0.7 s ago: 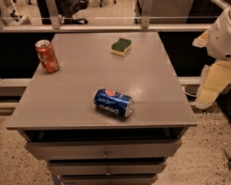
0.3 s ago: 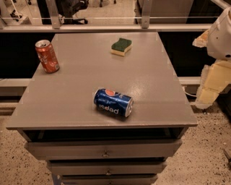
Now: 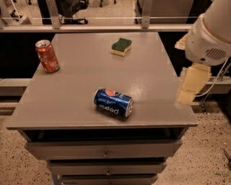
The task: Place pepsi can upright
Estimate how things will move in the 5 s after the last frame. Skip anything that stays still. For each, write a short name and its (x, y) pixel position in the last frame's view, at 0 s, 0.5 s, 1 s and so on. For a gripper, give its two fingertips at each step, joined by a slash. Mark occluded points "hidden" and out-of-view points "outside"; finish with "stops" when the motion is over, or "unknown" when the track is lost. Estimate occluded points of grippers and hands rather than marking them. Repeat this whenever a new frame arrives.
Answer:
blue Pepsi can: (113, 103) (113, 103) (113, 103) (113, 103) (114, 102) (116, 100) (114, 95) (118, 73) (120, 60) (120, 56) (119, 59)
robot gripper with yellow fingers: (180, 106)/(176, 46) (141, 112)/(144, 58) (117, 115)/(124, 64) (103, 115)/(114, 68) (100, 111)/(112, 78) (100, 106)/(110, 87) (99, 100)/(108, 83) (102, 75)/(112, 58) (105, 59)/(112, 44) (107, 54)/(111, 38) (109, 59)/(111, 40)

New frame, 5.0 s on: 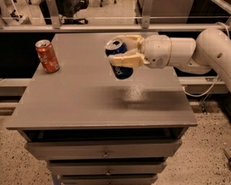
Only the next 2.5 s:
blue Pepsi can: (119, 59) (119, 68) (119, 73) (120, 78) (122, 80) (122, 82)
robot gripper with yellow fingers: (109, 59)/(111, 40) (111, 68)/(113, 48) (112, 74)/(114, 55) (113, 78)/(114, 59) (115, 81)/(117, 63) (127, 91)/(125, 61)

